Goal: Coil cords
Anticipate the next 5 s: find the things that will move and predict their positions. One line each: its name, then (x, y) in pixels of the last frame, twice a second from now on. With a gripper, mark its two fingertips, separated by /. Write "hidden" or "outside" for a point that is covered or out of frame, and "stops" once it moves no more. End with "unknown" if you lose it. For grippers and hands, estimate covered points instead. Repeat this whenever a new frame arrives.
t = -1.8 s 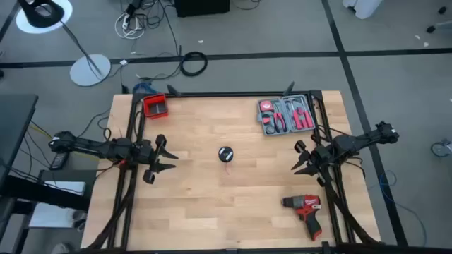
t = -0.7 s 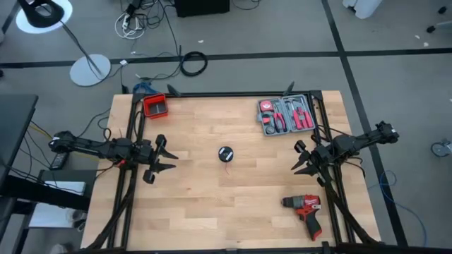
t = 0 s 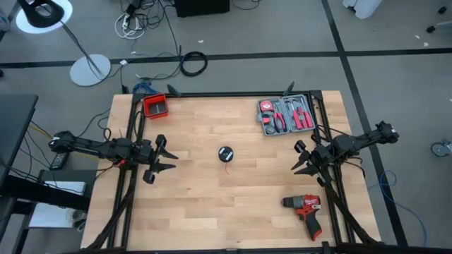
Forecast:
robot's left gripper: (178, 159)/(176, 167) (178, 158)/(176, 166) (178, 158)/(176, 166) (178, 158)/(176, 165) (176, 156)/(174, 164) (176, 156)/(174, 163) (176, 155)/(173, 162) (177, 144)/(176, 149) (186, 139)/(186, 144) (200, 142)/(202, 149) (207, 149)/(209, 156)
robot's right gripper: (294, 173)/(291, 169) (294, 173)/(291, 169) (294, 173)/(291, 169) (294, 173)/(291, 169) (294, 173)/(291, 169) (294, 171)/(291, 168) (290, 156)/(289, 152) (276, 154)/(275, 150) (258, 148)/(258, 145) (245, 154)/(244, 150) (242, 158)/(240, 151)

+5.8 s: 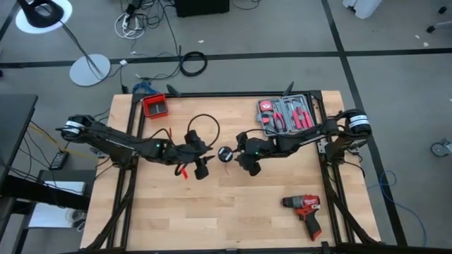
robot's left gripper: (213, 149)/(215, 156) (214, 154)/(216, 161) (211, 155)/(213, 161) (203, 155)/(205, 162) (204, 152)/(206, 158) (204, 152)/(206, 159) (210, 154)/(212, 161) (215, 145)/(217, 153) (207, 143)/(209, 151) (201, 139)/(204, 148) (195, 138)/(199, 146)
robot's right gripper: (236, 159)/(233, 152) (234, 158)/(231, 152) (232, 159)/(229, 154) (231, 158)/(228, 152) (231, 159)/(228, 153) (231, 158)/(227, 152) (236, 160)/(233, 154) (231, 148)/(231, 141) (224, 123)/(223, 116) (208, 129)/(207, 122) (200, 143)/(198, 138)

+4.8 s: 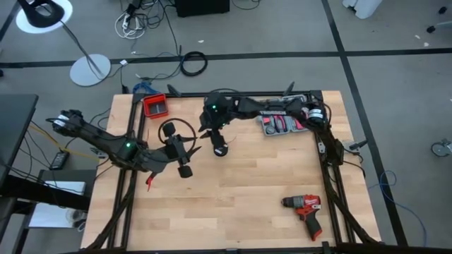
black spool of red wire: (220, 149) (220, 149) (220, 149) (220, 149) (220, 149) (220, 149) (220, 148) (220, 147) (222, 150) (225, 147) (229, 136)
robot's left gripper: (198, 138)/(201, 146) (193, 139)/(197, 146) (193, 138)/(197, 146) (192, 138)/(196, 145) (191, 137)/(194, 144) (191, 137)/(194, 144) (190, 137)/(194, 144) (190, 137)/(194, 144) (191, 137)/(195, 145) (202, 145)/(205, 152) (211, 147)/(214, 154)
robot's right gripper: (201, 138)/(200, 133) (203, 147)/(202, 143) (220, 145)/(219, 141) (225, 152)/(224, 148) (226, 157)/(224, 152) (225, 157)/(222, 151) (224, 154)/(221, 149) (223, 148)/(223, 147) (224, 148)/(224, 148) (228, 145)/(228, 145) (232, 135)/(232, 135)

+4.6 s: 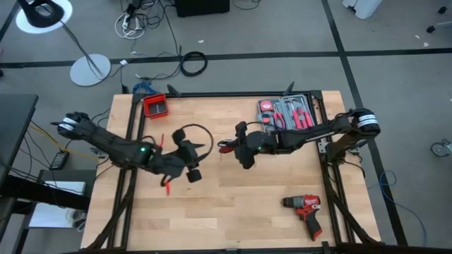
black spool of red wire: (226, 146) (230, 134) (232, 125) (233, 123) (233, 126) (232, 127) (232, 127) (231, 126) (230, 122) (234, 126) (238, 130)
robot's left gripper: (205, 145)/(208, 153) (212, 146)/(215, 154) (213, 140)/(218, 146) (219, 144)/(223, 150) (220, 139)/(225, 145) (223, 137)/(227, 144) (225, 142)/(225, 143) (227, 146)/(228, 146) (232, 146)/(232, 146) (220, 140)/(220, 140) (210, 128)/(210, 128)
robot's right gripper: (228, 145)/(228, 145) (232, 131)/(232, 131) (234, 120)/(234, 120) (238, 124)/(238, 124) (237, 126)/(237, 126) (235, 127)/(235, 127) (235, 127)/(235, 127) (234, 127)/(234, 127) (233, 119)/(233, 119) (236, 125)/(236, 125) (242, 133)/(242, 133)

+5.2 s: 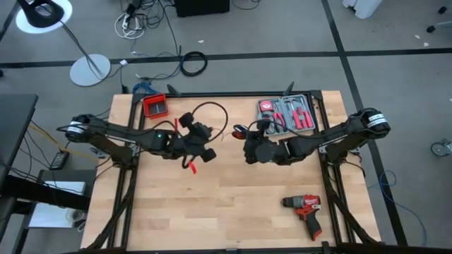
black spool of red wire: (240, 132) (238, 119) (236, 116) (240, 121) (245, 128) (242, 137) (238, 146) (236, 141) (236, 142) (232, 139) (228, 135)
robot's left gripper: (213, 129)/(213, 129) (223, 145)/(223, 145) (232, 162)/(232, 162) (231, 162)/(232, 166) (227, 148)/(230, 155) (222, 143)/(225, 150) (224, 140)/(226, 146) (228, 141)/(230, 148) (231, 142)/(232, 145) (231, 144)/(231, 144) (223, 141)/(223, 141)
robot's right gripper: (243, 131)/(243, 131) (240, 116)/(240, 116) (239, 115)/(239, 115) (244, 121)/(244, 121) (248, 129)/(248, 129) (246, 137)/(246, 137) (242, 144)/(242, 144) (239, 140)/(239, 140) (239, 140)/(239, 140) (239, 141)/(239, 139) (239, 145)/(239, 141)

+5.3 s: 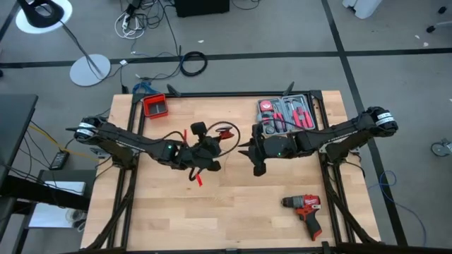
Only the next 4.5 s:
black spool of red wire: (225, 133) (225, 130) (225, 128) (227, 126) (227, 126) (223, 129) (223, 132) (226, 135) (229, 138) (230, 140)
robot's right gripper: (239, 152)/(239, 147) (229, 148)/(229, 144) (229, 150)/(229, 146) (228, 149)/(228, 145) (228, 146)/(228, 146) (232, 144)/(232, 144) (250, 135)/(250, 135) (257, 156)/(256, 151) (241, 137)/(242, 132) (240, 139)/(240, 134)

